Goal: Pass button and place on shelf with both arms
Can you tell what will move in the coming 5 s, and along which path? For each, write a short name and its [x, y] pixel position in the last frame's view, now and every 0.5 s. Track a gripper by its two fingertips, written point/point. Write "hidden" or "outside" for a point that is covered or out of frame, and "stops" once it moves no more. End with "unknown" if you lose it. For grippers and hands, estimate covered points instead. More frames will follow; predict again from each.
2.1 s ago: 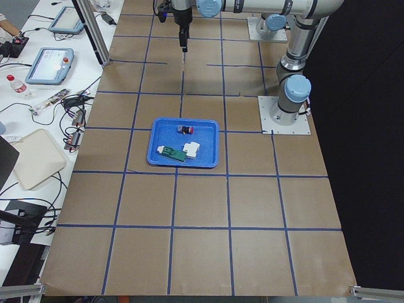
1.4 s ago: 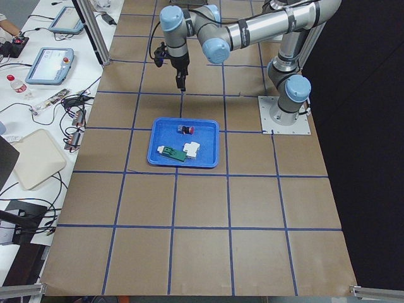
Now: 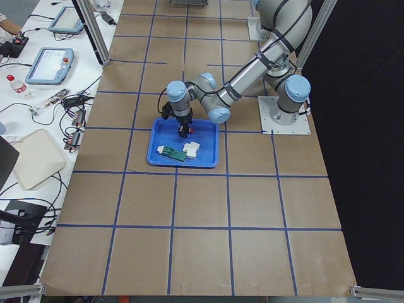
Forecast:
red and black push button: [186, 129] [186, 129] [181, 110] [176, 87] [170, 65] [172, 47] [174, 29] [177, 11] [178, 8] stops
robot's left gripper: [186, 137]/[190, 123] [190, 133]/[192, 127] [184, 128]/[187, 123] [172, 99]/[178, 97] [167, 54]/[173, 53] [174, 23]/[180, 23] [177, 11]/[183, 11] stops
robot's right gripper: outside outside outside outside outside outside outside outside outside outside/[185, 1] outside/[186, 1]

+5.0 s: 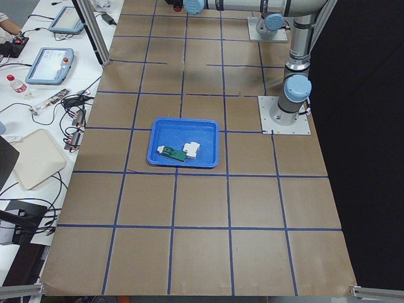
robot's left gripper: [176, 9]/[181, 9] [175, 9]/[181, 9] [175, 9]/[181, 9] [175, 9]/[181, 9] [174, 9]/[183, 9] [169, 8]/[187, 8] [170, 24]/[188, 20] [177, 47]/[192, 38] [184, 55]/[192, 43] [188, 54]/[188, 40] [190, 47]/[190, 35]
robot's right gripper: outside/[186, 1] outside/[185, 2] [170, 1]/[184, 3] [173, 3]/[181, 4] [173, 2]/[181, 3] [172, 1]/[180, 2] outside outside outside outside outside

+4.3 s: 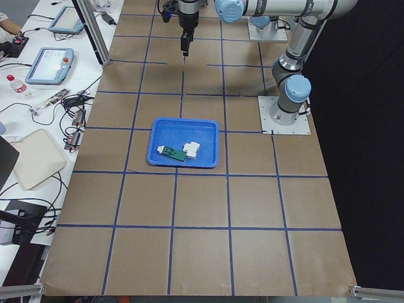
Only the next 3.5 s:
robot's left gripper: [187, 56]/[189, 42] [189, 48]/[189, 35] stops

